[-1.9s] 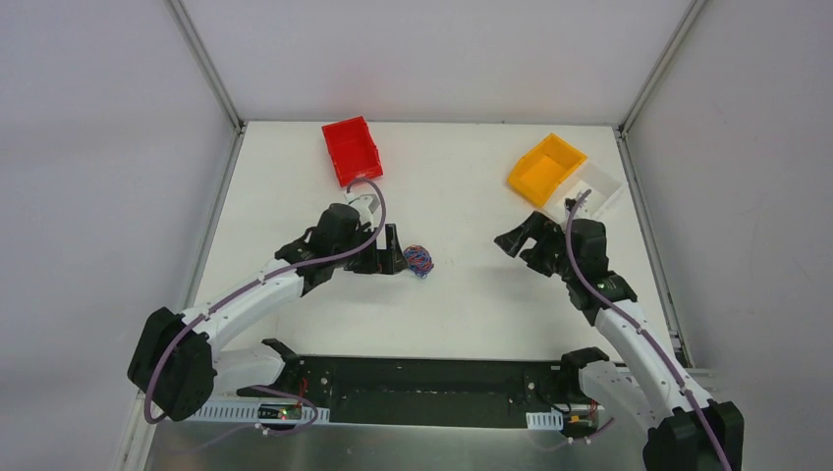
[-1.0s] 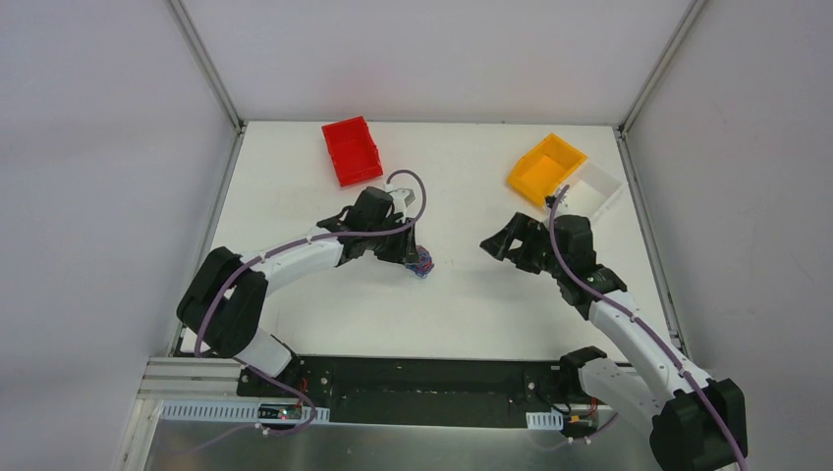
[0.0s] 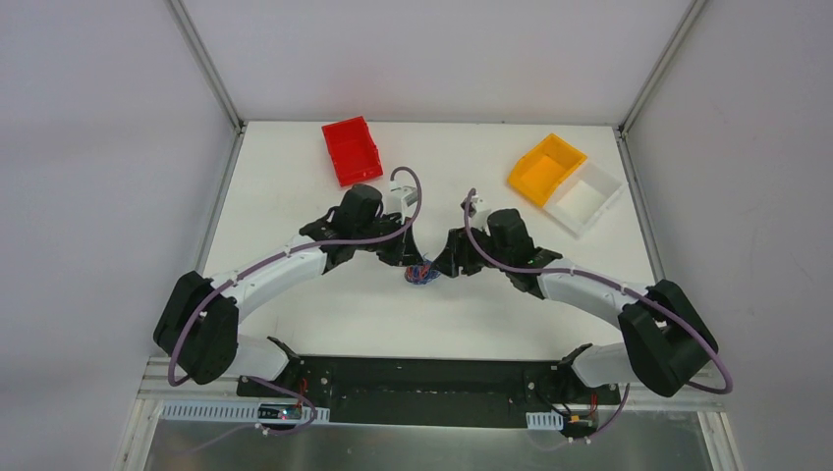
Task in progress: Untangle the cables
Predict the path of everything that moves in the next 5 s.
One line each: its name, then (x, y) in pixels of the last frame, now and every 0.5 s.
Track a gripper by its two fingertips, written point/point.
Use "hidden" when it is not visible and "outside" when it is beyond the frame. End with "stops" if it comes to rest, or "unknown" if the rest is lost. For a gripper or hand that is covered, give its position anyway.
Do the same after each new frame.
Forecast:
black cable: (418, 272) (417, 273) (419, 273) (420, 274) (419, 275) (417, 274) (420, 264) (416, 260) (408, 263) (418, 271) (436, 256)
dark purple cable: (419, 272) (418, 275) (422, 275) (423, 276) (422, 275) (421, 275) (456, 264) (487, 261) (502, 267) (487, 267) (475, 240)
orange cable: (419, 272) (418, 273) (422, 273) (423, 274) (422, 275) (421, 275) (444, 266) (468, 265) (483, 271) (475, 272) (474, 250)
blue cable: (420, 273) (419, 275) (423, 275) (424, 276) (423, 275) (422, 275) (458, 264) (491, 261) (505, 267) (489, 266) (478, 238)
robot's left gripper: (424, 261)/(425, 261) (423, 263)/(424, 263) (421, 266)/(422, 266) (419, 268)/(420, 269) (418, 269)/(418, 269) (416, 268)/(417, 269) (375, 253)/(376, 253) (318, 249)/(319, 249) (282, 256)/(282, 256) (316, 255)/(339, 246) (376, 241)/(404, 247)
robot's right gripper: (431, 265)/(445, 260) (427, 270)/(440, 266) (441, 269)/(452, 269) (438, 262)/(446, 265) (443, 268)/(447, 270) (441, 273)/(441, 273) (484, 250)/(484, 250) (536, 248)/(536, 248) (553, 256)/(553, 256) (510, 243)/(510, 243) (492, 209)/(492, 209)

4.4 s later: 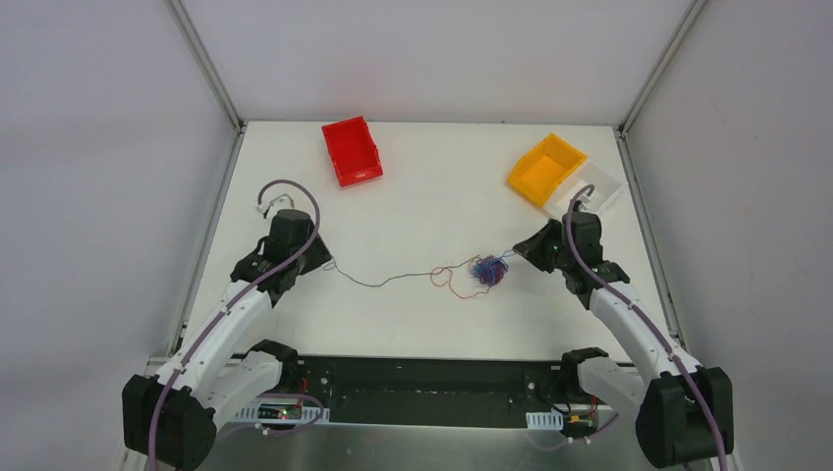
black cable: (415, 273) (433, 258) (444, 255) (454, 254) (453, 255) (453, 254) (426, 258) (398, 262) (392, 264) (400, 265) (400, 269)
dark purple cable: (488, 271) (477, 243) (476, 230) (478, 219) (475, 212) (475, 210) (458, 229) (441, 250) (433, 258) (427, 257) (410, 262)
orange cable: (475, 275) (474, 253) (476, 240) (478, 228) (476, 221) (475, 217) (454, 236) (433, 255) (424, 264) (419, 262) (404, 266)
blue cable: (491, 269) (479, 242) (478, 228) (479, 216) (478, 210) (478, 207) (465, 228) (452, 249) (444, 258) (436, 257) (419, 261)
robot's left gripper: (311, 256)/(326, 249) (370, 243)/(399, 248) (410, 224)/(430, 240) (430, 220)/(445, 236) (446, 215)/(457, 230) (463, 220)/(463, 221) (420, 216)/(421, 217) (356, 230)/(356, 230) (394, 232)/(395, 232) (398, 225)/(398, 225) (403, 223)/(403, 223)
robot's right gripper: (515, 247)/(515, 247) (492, 212)/(492, 212) (489, 195)/(489, 195) (487, 182)/(487, 182) (485, 175)/(485, 175) (486, 170)/(486, 170) (545, 211)/(545, 211) (559, 239)/(559, 239) (478, 247)/(504, 257) (422, 257)/(445, 247) (407, 244)/(426, 234)

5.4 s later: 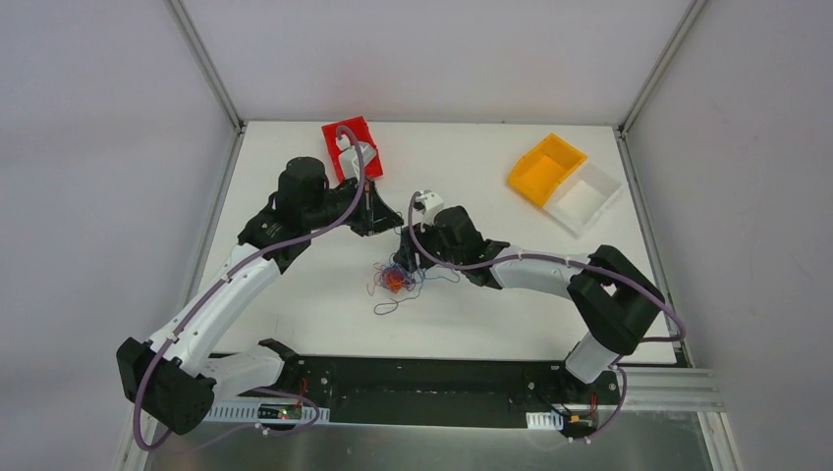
black cable: (397, 275) (393, 260) (402, 267) (404, 271) (405, 263) (401, 258) (391, 244) (369, 246) (366, 250) (379, 254) (388, 258)
dark purple cable: (397, 276) (398, 264) (406, 275) (394, 281) (414, 247) (406, 238) (405, 232) (364, 253) (352, 264) (366, 265) (380, 269)
orange cable: (393, 280) (393, 265) (403, 277) (392, 283) (411, 246) (401, 238) (401, 231) (362, 253) (351, 263) (365, 265) (380, 268)
blue cable: (406, 275) (407, 267) (412, 274) (401, 279) (425, 255) (416, 246) (412, 243) (359, 264) (344, 272) (361, 271) (378, 272)
robot's left gripper: (404, 218)/(404, 219) (386, 200)/(386, 200) (394, 210)/(394, 210) (404, 215)/(404, 215) (405, 217)/(405, 218) (406, 216)/(406, 216) (380, 187)/(381, 187) (356, 182)/(357, 182) (383, 200)/(383, 200) (392, 206)/(392, 206) (393, 207)/(393, 207)
robot's right gripper: (394, 257)/(411, 248) (437, 266)/(437, 266) (431, 261)/(452, 254) (401, 269)/(419, 251) (401, 254)/(417, 241) (393, 229)/(407, 220) (415, 246)/(424, 244) (446, 250)/(467, 249) (425, 244)/(451, 237) (404, 268)/(427, 255) (371, 272)/(390, 255)

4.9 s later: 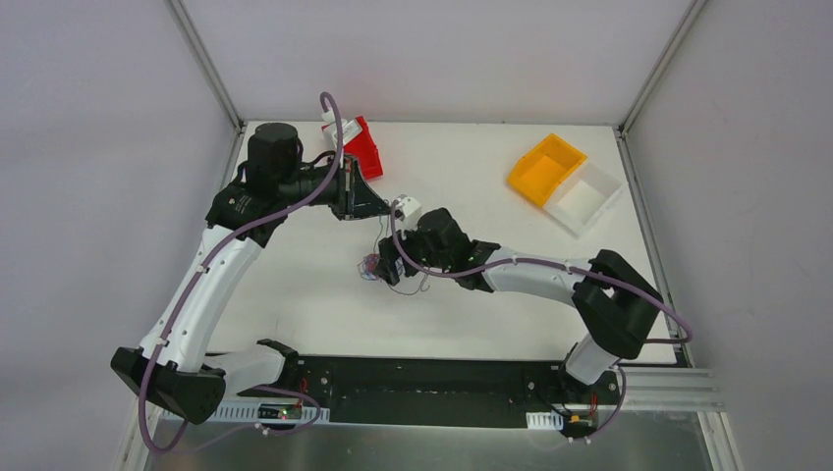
black cable: (388, 258) (388, 259) (391, 232) (378, 220) (345, 229) (353, 244) (353, 251) (353, 251) (353, 251) (353, 251) (339, 248)
dark purple cable: (376, 267) (392, 276) (439, 259) (468, 239) (439, 233) (410, 226) (410, 226) (410, 226) (408, 228) (407, 230) (402, 241)
orange cable: (375, 265) (393, 277) (441, 260) (471, 240) (443, 233) (411, 226) (411, 226) (411, 226) (410, 226) (409, 225) (460, 232)
blue cable: (374, 269) (390, 280) (436, 264) (465, 247) (443, 241) (422, 230) (422, 230) (422, 230) (423, 234) (424, 238) (477, 245)
robot's left gripper: (393, 207)/(393, 207) (390, 205)/(390, 206) (339, 193)/(339, 193) (314, 187)/(314, 187) (303, 190)/(304, 190) (323, 198)/(323, 198) (326, 217)/(327, 217) (326, 219)/(327, 220) (328, 220)/(328, 220) (325, 222)/(325, 223) (271, 219)/(271, 219)
robot's right gripper: (373, 270)/(394, 253) (378, 268)/(386, 261) (438, 239)/(443, 239) (481, 233)/(497, 238) (501, 249)/(526, 263) (479, 248)/(505, 256) (444, 253)/(473, 259) (441, 247)/(471, 258) (422, 237)/(450, 246) (419, 217)/(439, 224) (495, 220)/(495, 220)

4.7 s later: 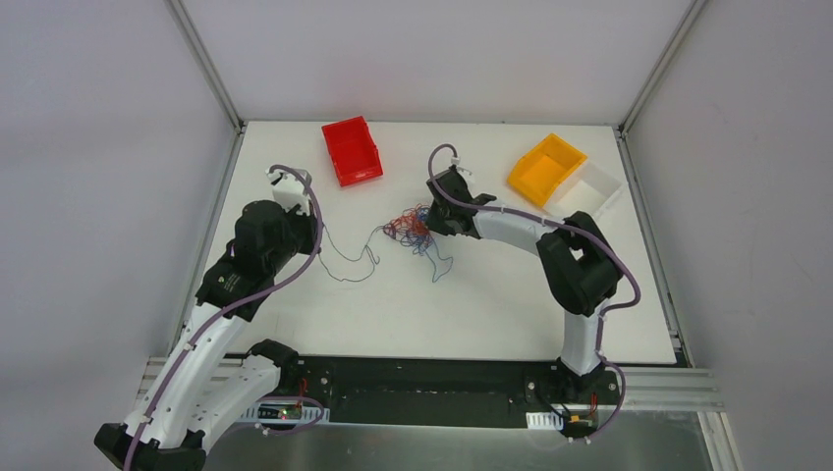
black cable: (353, 251) (330, 246) (306, 252) stops
dark purple cable: (406, 230) (399, 249) (354, 259) (351, 264) (351, 264) (351, 264) (351, 265) (351, 265) (351, 265) (350, 269) (362, 271)
orange cable: (409, 225) (495, 237) (534, 239) (522, 253) (520, 243) stops
blue cable: (424, 239) (514, 250) (552, 252) (531, 269) (536, 261) stops
robot's left gripper: (320, 221)/(320, 221) (256, 220)/(256, 220) (253, 220)/(253, 220) (271, 218)/(272, 218) stops
robot's right gripper: (429, 225)/(429, 225) (544, 226)/(544, 226) (559, 240)/(559, 240) (465, 224)/(491, 230) (365, 265)/(393, 259) (344, 278)/(368, 270) (369, 273)/(369, 273) (455, 255)/(460, 255) (371, 265)/(395, 254) (346, 282)/(362, 268) (360, 279)/(360, 279)

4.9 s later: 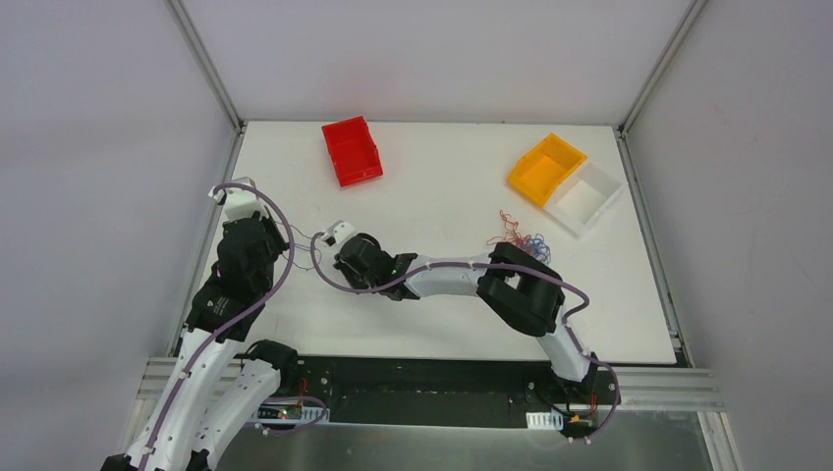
black cable: (306, 250) (314, 242) (305, 249) (308, 255) (351, 230) (370, 219) (367, 220) (359, 227) (355, 233) stops
dark purple cable: (344, 271) (440, 273) (487, 265) (474, 241) (524, 201) (566, 191) (581, 198) (520, 214) (510, 221) stops
orange cable: (519, 239) (519, 239) (519, 239) (519, 239) (519, 239) (519, 239) (519, 239) (501, 253) (489, 267) (483, 276) (483, 276)
blue cable: (538, 259) (538, 259) (538, 259) (538, 259) (538, 259) (538, 259) (538, 259) (531, 264) (524, 267) stops
yellow bin: (547, 169) (547, 169) (547, 169) (547, 169) (547, 169) (547, 169) (547, 169) (510, 175) (495, 181) (488, 185) (488, 185)
white bin: (584, 198) (584, 198) (584, 198) (584, 198) (584, 198) (584, 198) (583, 199) (530, 215) (509, 223) (500, 228) (500, 228)
robot's left gripper: (269, 219)/(270, 219) (269, 219)/(269, 219) (268, 219)/(269, 219) (278, 218)/(279, 218) (326, 181)/(327, 181) (362, 150)/(362, 150) (346, 165)/(347, 165) (342, 177)/(343, 177) (337, 188)/(337, 188) stops
robot's right gripper: (350, 275)/(350, 275) (429, 264)/(429, 264) (500, 250)/(500, 250) (461, 237)/(461, 237) (510, 166)/(510, 166) (578, 171)/(578, 171) (578, 181)/(578, 181) (509, 212)/(509, 212) (483, 228)/(484, 228) (489, 209)/(510, 220) (484, 182)/(510, 207)

